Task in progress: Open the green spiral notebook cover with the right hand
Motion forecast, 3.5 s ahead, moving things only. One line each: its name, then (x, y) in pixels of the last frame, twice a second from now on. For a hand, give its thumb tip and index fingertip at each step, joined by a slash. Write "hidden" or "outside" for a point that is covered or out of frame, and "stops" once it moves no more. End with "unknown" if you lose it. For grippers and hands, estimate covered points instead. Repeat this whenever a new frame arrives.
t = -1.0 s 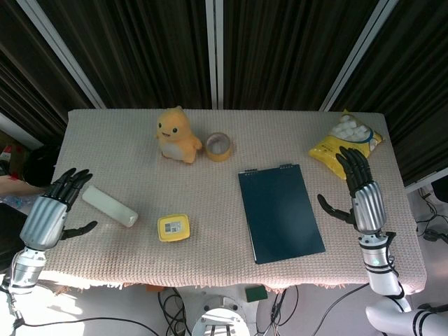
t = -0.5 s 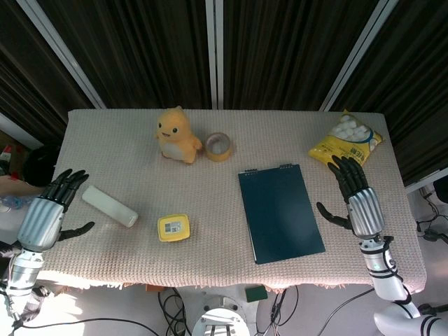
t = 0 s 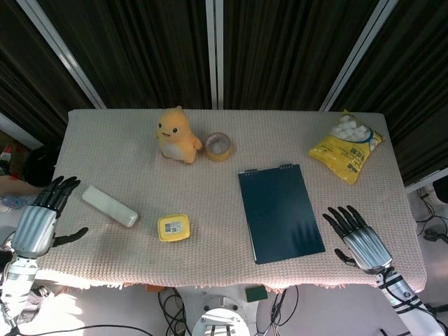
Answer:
green spiral notebook: (279, 213) (279, 213) (278, 212) (277, 210) (277, 209) (277, 204) (272, 182) (270, 178)
left robot hand: (87, 229)/(80, 181) (83, 233)/(73, 186) (80, 232)/(69, 185) (77, 230)/(64, 183) (74, 230)/(60, 183) (66, 227)/(50, 179) (57, 221)/(41, 173) (59, 221)/(44, 174)
right robot hand: (335, 250)/(323, 215) (327, 256)/(311, 224) (319, 254)/(306, 228) (312, 246)/(307, 233) (311, 223)/(311, 217) (289, 145)/(287, 140) (288, 108)/(291, 98) (292, 108)/(296, 78)

